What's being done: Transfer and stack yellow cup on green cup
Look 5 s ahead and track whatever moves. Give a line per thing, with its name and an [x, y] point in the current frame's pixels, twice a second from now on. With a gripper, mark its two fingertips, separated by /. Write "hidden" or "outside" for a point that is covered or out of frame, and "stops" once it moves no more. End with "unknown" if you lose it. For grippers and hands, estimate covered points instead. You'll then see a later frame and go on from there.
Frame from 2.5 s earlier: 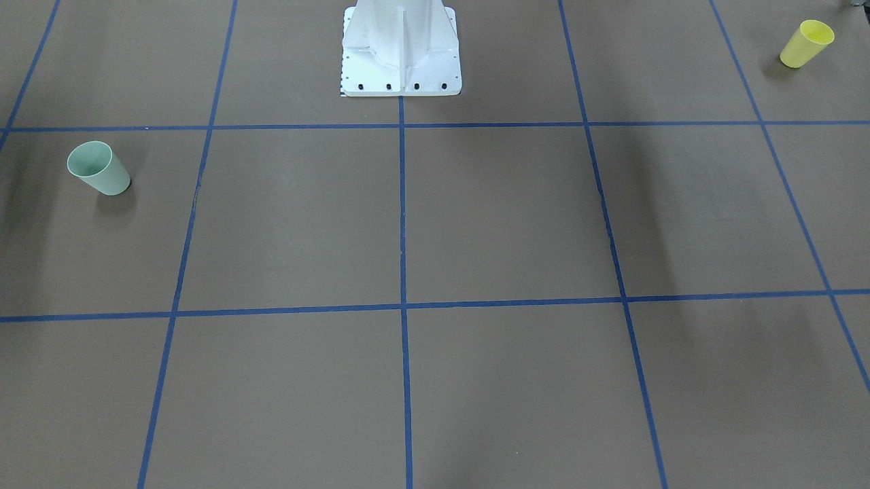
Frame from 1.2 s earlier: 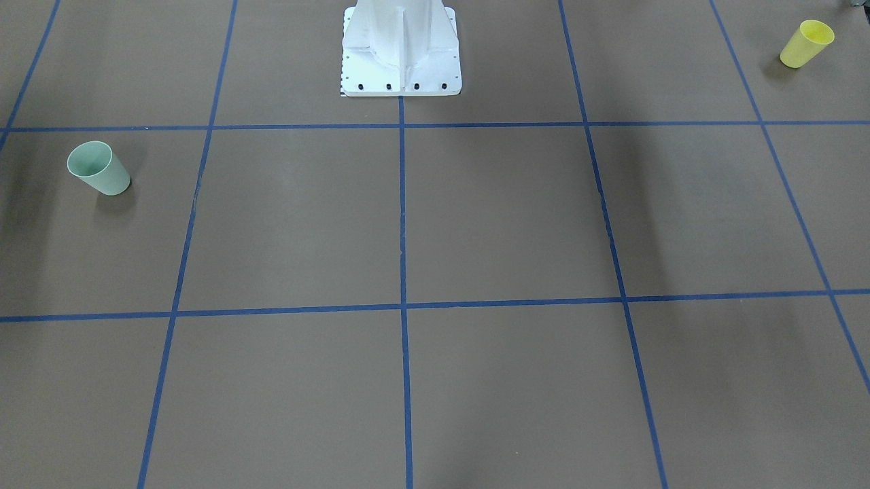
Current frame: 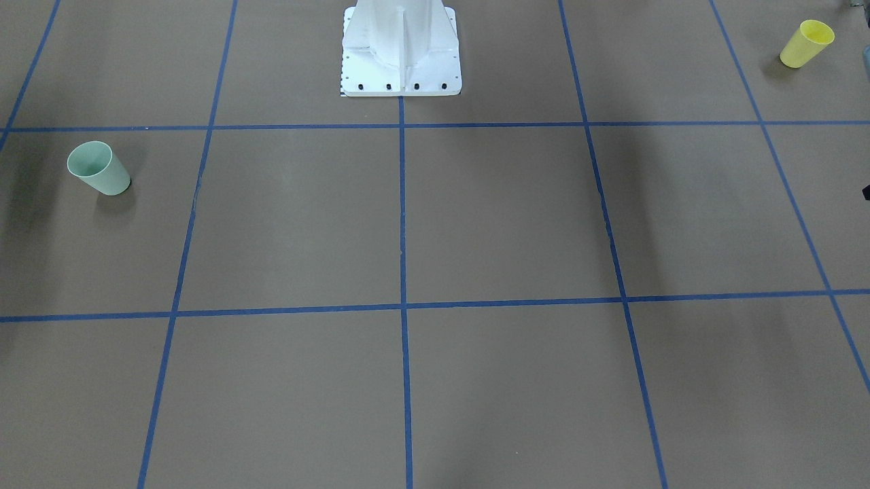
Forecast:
robot's left gripper: outside/[868, 197] outside/[849, 205] [863, 215]/[826, 233] [855, 197]/[834, 231] [867, 137]/outside [800, 84]/[821, 119] [780, 60]/[807, 88] [786, 61]/[812, 87] [795, 50]/[823, 75] [783, 44]/[811, 68] [791, 37]/[820, 61]
robot's right gripper: outside outside outside outside outside outside outside [2, 259]/outside [12, 260]/outside stops

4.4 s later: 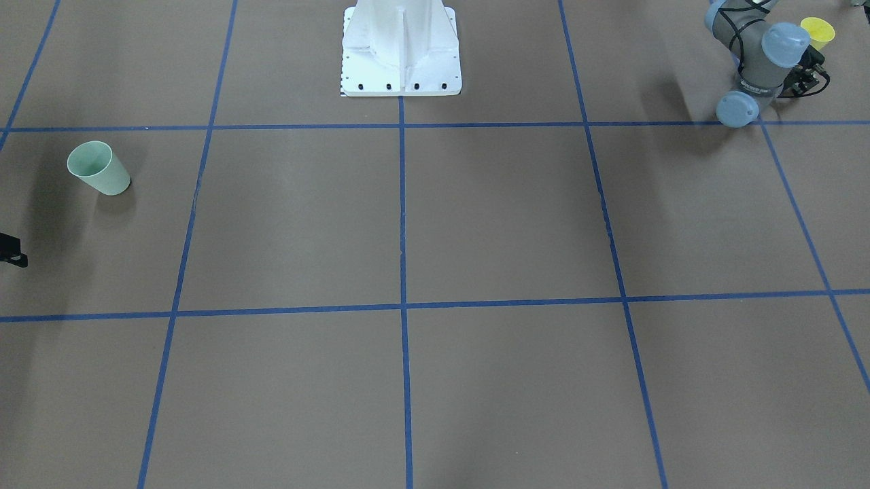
robot's left gripper: [784, 45]/[812, 69] [790, 38]/[818, 62] [789, 36]/[817, 60] [788, 33]/[817, 56] [796, 31]/[820, 52] [827, 17]/[847, 36] outside outside outside outside [818, 247]/[790, 273]
robot's right gripper: [14, 263]/outside [15, 265]/outside [19, 267]/outside [23, 269]/outside [23, 269]/outside [24, 269]/outside [25, 269]/outside [26, 269]/outside [29, 267]/outside [35, 274]/outside [51, 301]/outside

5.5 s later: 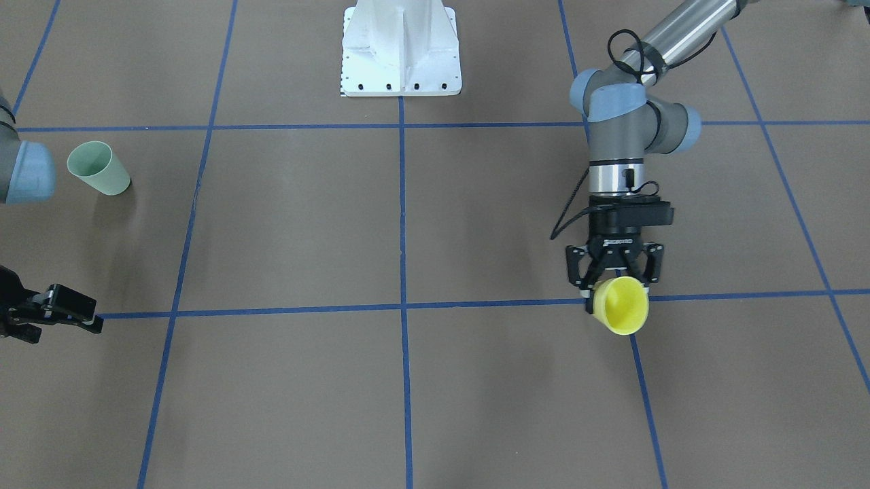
yellow cup: [620, 303] [480, 292] [423, 254] [375, 213] [367, 201] [360, 191] [354, 180] [352, 179] [350, 178] [348, 176] [345, 171]
robot's left gripper: [639, 312]/[599, 314] [491, 312]/[454, 293] [416, 277]/[393, 247] [380, 237]/[363, 204] [363, 209]/[349, 176] [358, 206]/[344, 172] [358, 206]/[343, 172] [355, 204]/[341, 170] [354, 204]/[339, 169] [353, 203]/[338, 168] [359, 204]/[339, 160]
robot's right gripper: [92, 330]/[32, 340] [184, 326]/[124, 336] [258, 280]/[202, 297] [325, 218]/[275, 237] [337, 202]/[288, 221] [338, 190]/[292, 207] [340, 182]/[297, 198] [342, 179]/[302, 194] [341, 178]/[313, 189] [339, 178]/[321, 185] [333, 175]/[329, 177]

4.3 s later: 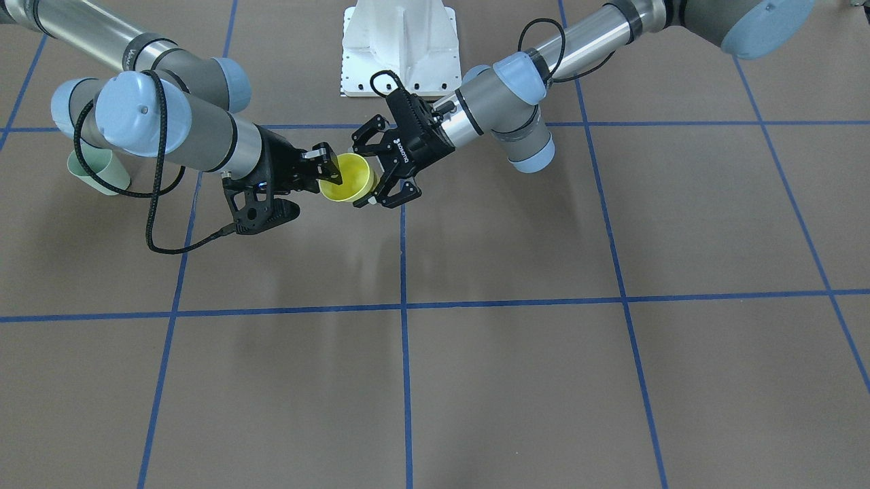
yellow cup: [349, 178] [347, 173] [337, 168] [255, 157] [173, 146] [94, 136] [82, 138] [70, 140] [72, 146] [83, 154] [92, 162]
robot's left gripper: [353, 203]/[339, 169] [353, 202]/[338, 168] [364, 201]/[341, 153] [380, 196]/[357, 149] [397, 214]/[369, 169] [410, 227]/[379, 185] [415, 230]/[383, 189] [415, 230]/[383, 189] [415, 231]/[383, 190] [415, 231]/[383, 190] [429, 249]/[396, 211]
robot's right gripper: [340, 178]/[317, 187] [336, 177]/[327, 180] [326, 177]/[323, 178] [285, 182]/[283, 183] [151, 169]/[149, 169] [68, 131]/[66, 131] [49, 131]/[47, 131] [39, 133]/[37, 132] [40, 133]/[38, 132] [43, 134]/[41, 133] [59, 141]/[29, 133]

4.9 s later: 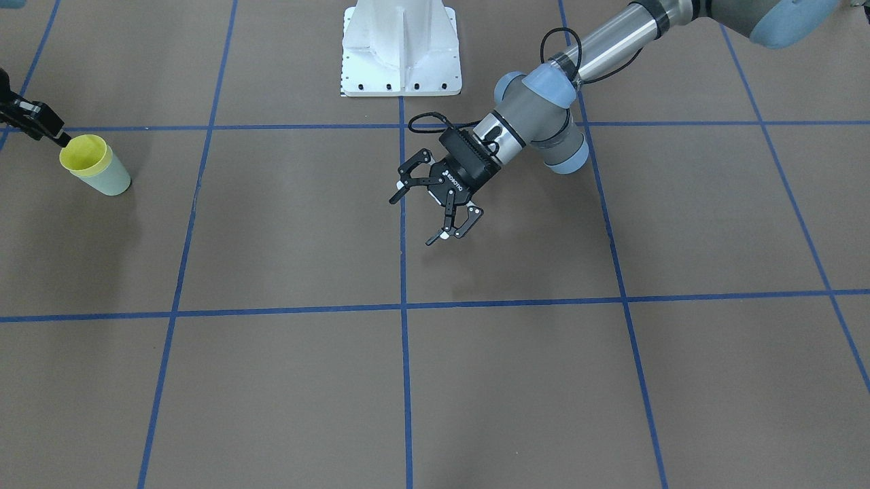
robot's left gripper: [426, 244]/[393, 206] [487, 305]/[444, 278] [585, 352]/[533, 341] [725, 376]/[662, 363] outside/[817, 327] outside outside outside outside outside outside
robot's right gripper: [56, 139]/[32, 133] [64, 182]/[17, 173] [38, 252]/outside [23, 284]/outside outside outside outside outside outside outside outside

